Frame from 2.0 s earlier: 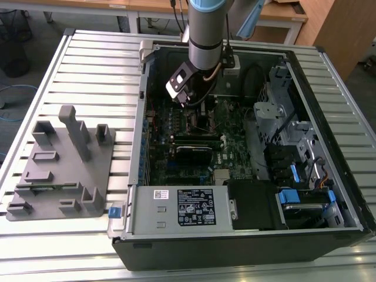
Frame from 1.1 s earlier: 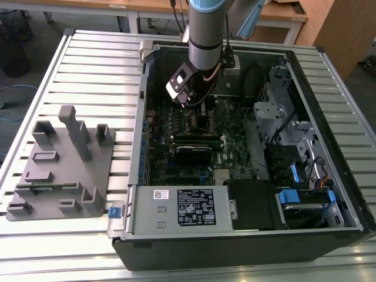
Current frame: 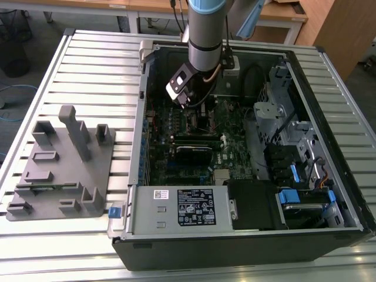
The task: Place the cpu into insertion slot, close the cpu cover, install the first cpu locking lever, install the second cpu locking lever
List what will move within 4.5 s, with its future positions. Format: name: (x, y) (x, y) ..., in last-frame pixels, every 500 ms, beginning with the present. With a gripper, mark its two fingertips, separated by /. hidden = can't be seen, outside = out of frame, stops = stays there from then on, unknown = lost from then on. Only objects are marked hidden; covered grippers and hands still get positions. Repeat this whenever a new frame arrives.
robot gripper: (201, 129)/(200, 115) (201, 129)/(200, 115) (201, 129)/(200, 115) (201, 130)/(200, 114) (201, 130)/(200, 113) (201, 129)/(200, 112) (200, 128)/(200, 111) (200, 126)/(200, 109) stops

